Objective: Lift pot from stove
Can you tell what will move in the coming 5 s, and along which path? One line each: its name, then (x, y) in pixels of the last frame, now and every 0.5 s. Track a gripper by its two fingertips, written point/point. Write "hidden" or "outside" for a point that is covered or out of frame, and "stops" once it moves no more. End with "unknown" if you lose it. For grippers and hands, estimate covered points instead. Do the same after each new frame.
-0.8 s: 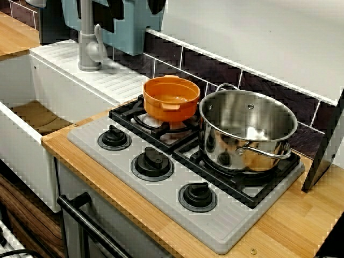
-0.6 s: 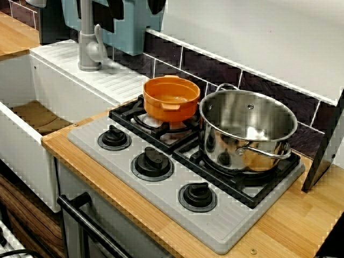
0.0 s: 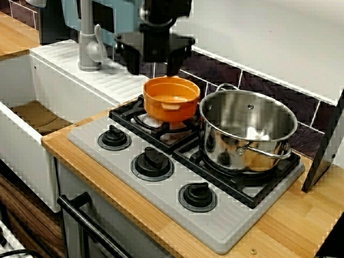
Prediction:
orange pot: (171, 99) (171, 99) (171, 99) (171, 99) (171, 99) (171, 99) (167, 97) (164, 93) (160, 83) (157, 69) (161, 51)
black robot gripper: (134, 74)/(172, 76) (136, 87)/(172, 93) (132, 84)/(167, 89) (128, 80)/(161, 85) (125, 85)/(157, 89) (124, 88)/(156, 93) (128, 89)/(151, 93) (132, 89)/(145, 89) (128, 78)/(139, 77) (124, 64)/(136, 62) (126, 47)/(139, 44)

